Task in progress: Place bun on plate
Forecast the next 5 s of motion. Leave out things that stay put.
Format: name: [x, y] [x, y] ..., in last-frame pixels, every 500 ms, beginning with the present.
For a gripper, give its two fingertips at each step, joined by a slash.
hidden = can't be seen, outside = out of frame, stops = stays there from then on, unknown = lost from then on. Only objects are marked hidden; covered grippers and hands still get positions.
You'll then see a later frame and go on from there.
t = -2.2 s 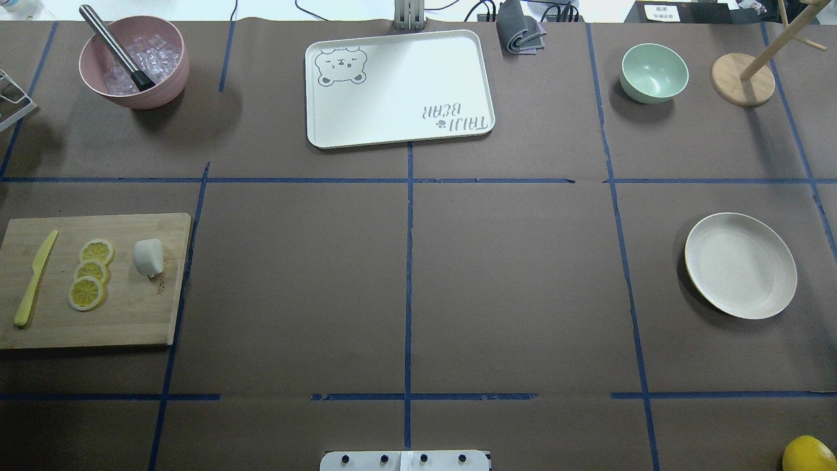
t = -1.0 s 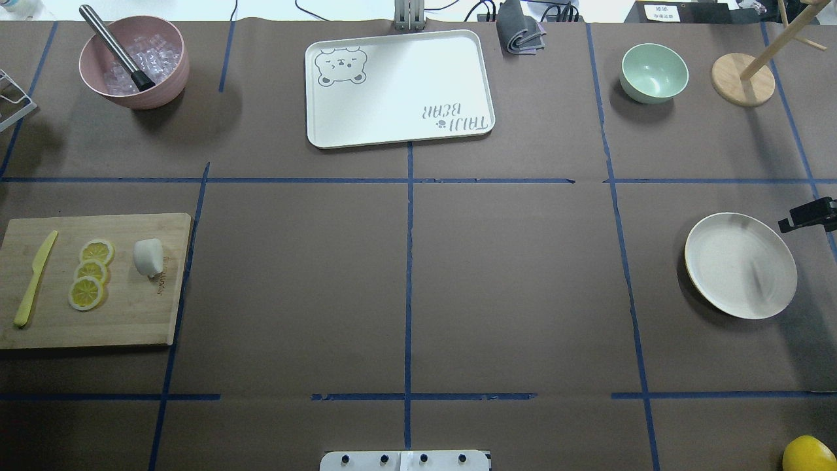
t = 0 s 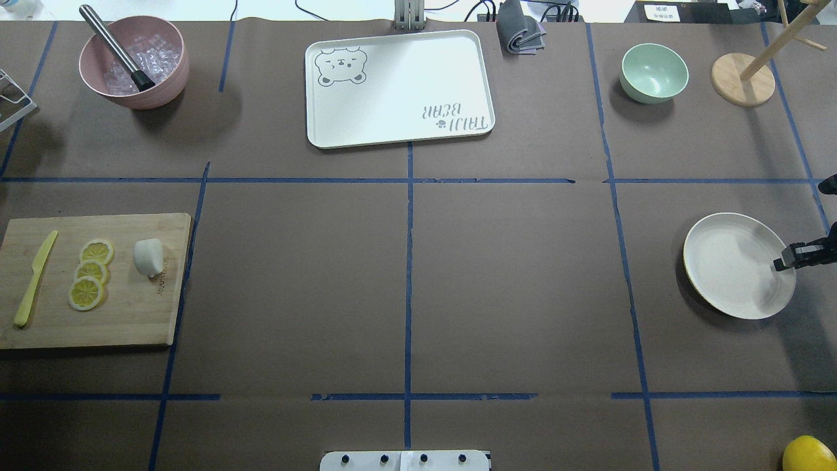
round white plate: [739, 266] [697, 252] [634, 237] [513, 242] [420, 266] [397, 270] stops
robot's right gripper: [774, 265]/[788, 264] [762, 253]/[764, 253] [685, 232]/[687, 232] [563, 244]/[565, 244] [464, 276]/[467, 277] [441, 273]/[448, 275] [460, 237]/[504, 247] [567, 187]/[622, 184] [730, 165]/[784, 151] outside outside

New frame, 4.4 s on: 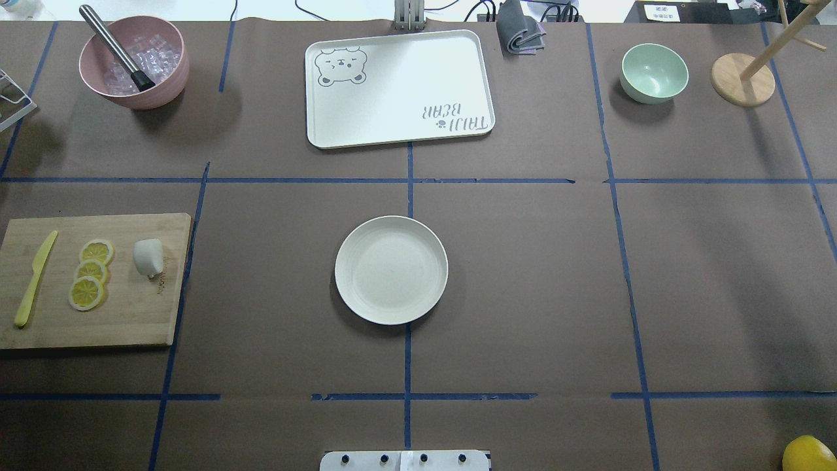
white bun: [149, 256] [149, 256] [149, 256] [149, 256] [149, 256] [149, 256] [150, 256] [177, 254] [269, 246] [370, 254] [401, 272]
robot's left gripper: outside outside outside outside/[1, 204] [94, 236]/[142, 234] [134, 252]/[181, 251] [135, 256]/[176, 255] [162, 253]/[168, 252] [252, 235]/[256, 235] [369, 251]/[372, 250] [398, 269]/[406, 267]

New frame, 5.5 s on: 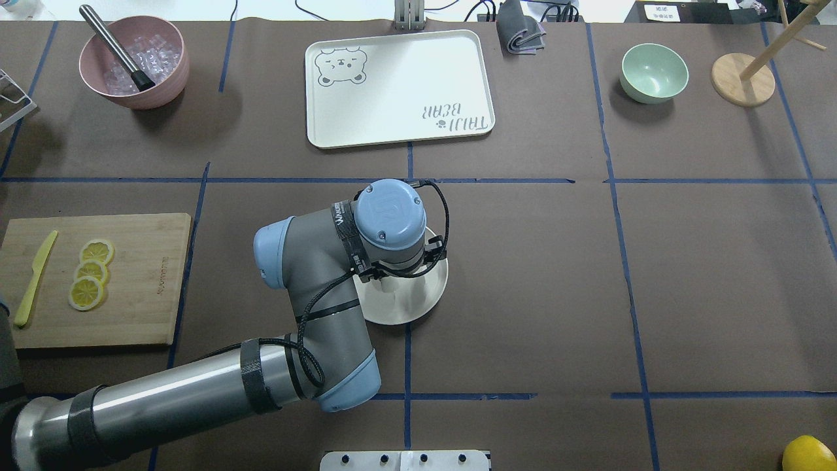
robot's left gripper: [384, 274]/[423, 263] [381, 275]/[427, 261] [379, 274]/[425, 261] [352, 268]/[401, 256] [214, 246]/[271, 247] [2, 190]/[59, 208] outside outside outside stops

